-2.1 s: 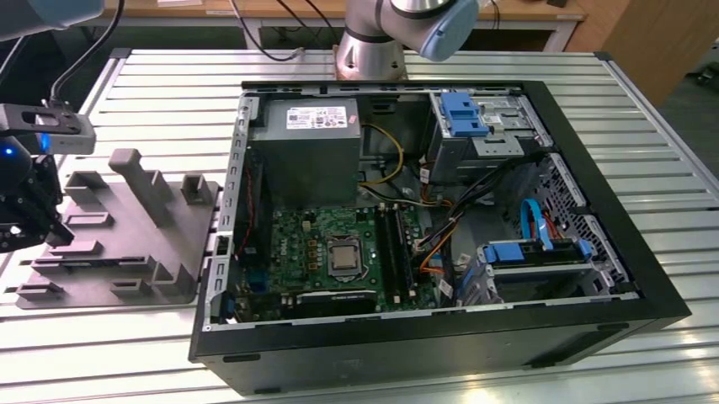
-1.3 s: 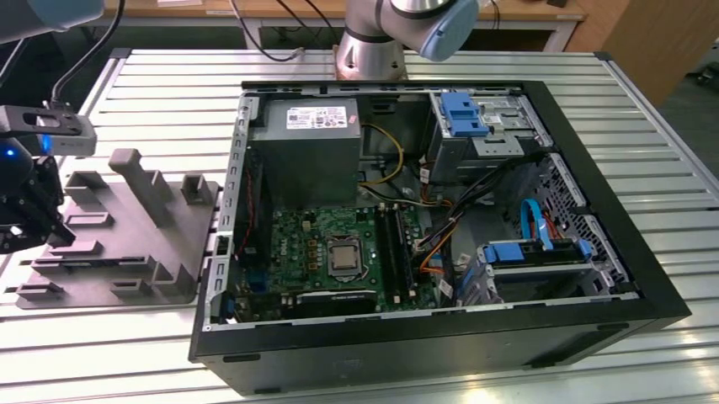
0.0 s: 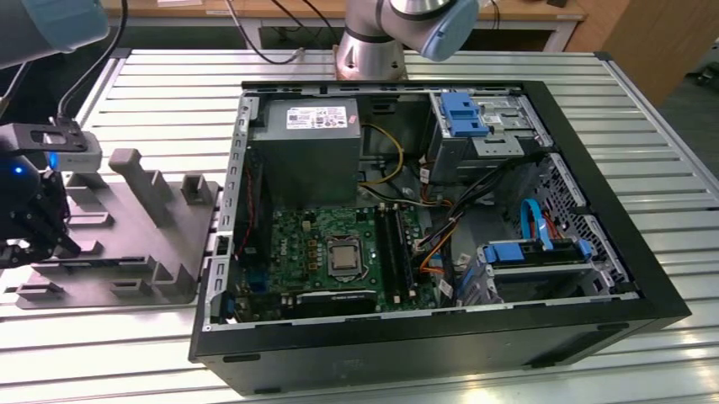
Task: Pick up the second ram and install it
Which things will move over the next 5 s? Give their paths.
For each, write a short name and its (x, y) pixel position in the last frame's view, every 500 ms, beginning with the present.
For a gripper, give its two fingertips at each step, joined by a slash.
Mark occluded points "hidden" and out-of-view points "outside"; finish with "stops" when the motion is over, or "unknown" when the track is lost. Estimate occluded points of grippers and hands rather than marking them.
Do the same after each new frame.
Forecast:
gripper: (75, 261)/(75, 261) (79, 263)/(79, 263) (82, 263)/(81, 264) (83, 264)/(83, 264) (83, 264)/(83, 264) (85, 259)/(81, 268) stops

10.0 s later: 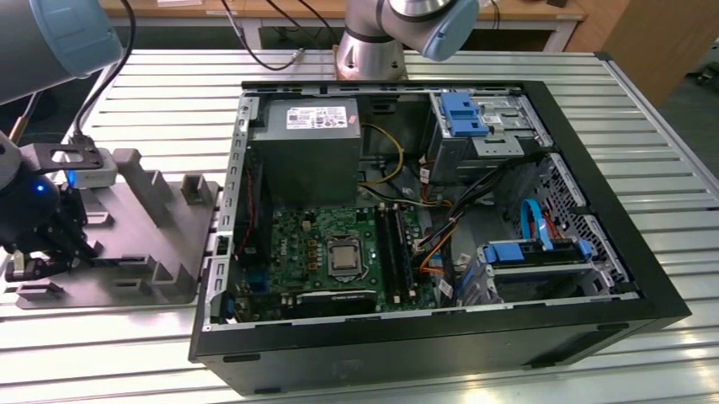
dark RAM stick: (92, 264) (92, 264) (92, 264) (92, 265) (92, 265) (92, 265) (92, 265) (88, 262) (83, 258) (78, 252) (73, 246)
gripper: (94, 264)/(91, 272) (93, 264)/(91, 272) (93, 265)/(91, 270) (92, 266)/(92, 268) (93, 267)/(92, 269) (93, 267)/(92, 269) (92, 267)/(92, 268) (90, 265)/(90, 266) (86, 262)/(86, 263) (78, 255)/(78, 256) (70, 249)/(70, 250)

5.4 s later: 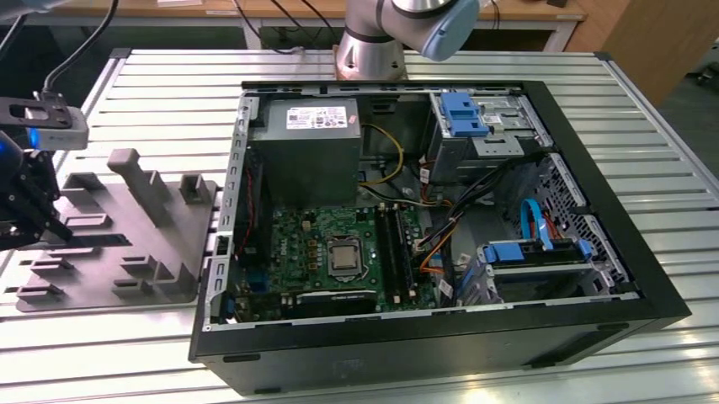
dark RAM stick: (69, 241) (68, 241) (67, 240) (65, 239) (61, 236) (56, 232) (49, 225) (43, 218) (36, 211) (29, 203) (22, 196)
gripper: (67, 246)/(66, 247) (65, 244)/(64, 245) (64, 244)/(64, 245) (64, 244)/(64, 245) (62, 242)/(61, 243) (53, 235)/(53, 236) (47, 230)/(46, 231) (40, 224)/(39, 225) (31, 216)/(31, 218) (21, 208)/(21, 209) (12, 201)/(12, 202)

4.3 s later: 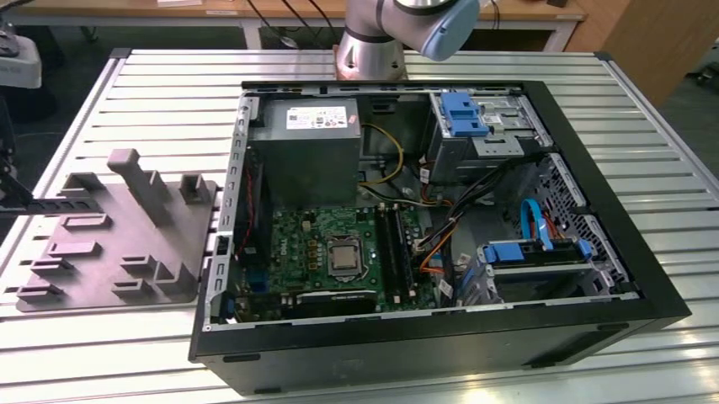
dark RAM stick: (33, 206) (25, 199) (17, 191) (10, 184) (1, 177) (0, 174) (0, 173) (1, 173) (3, 173) (12, 173) (22, 172)
gripper: (25, 212)/(25, 213) (15, 204)/(15, 205) (7, 197)/(7, 198) outside outside outside outside outside outside outside (0, 177)/outside

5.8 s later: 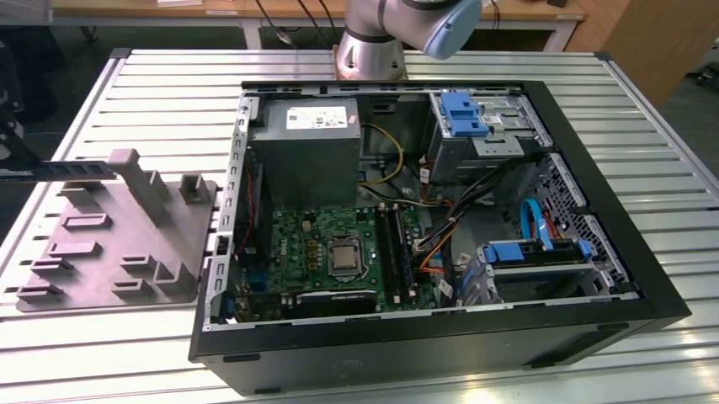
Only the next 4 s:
dark RAM stick: (39, 172) (61, 171) (83, 170) (105, 169) (127, 169) (148, 168) (168, 167) (185, 167) (207, 166)
gripper: (30, 176)/(29, 177) (51, 175)/(51, 177) (76, 174)/(75, 176) (100, 174)/(100, 175) (123, 173)/(122, 174) (145, 172)/(145, 173) (166, 171)/(165, 172) (186, 171)/(186, 172) (206, 170)/(206, 171)

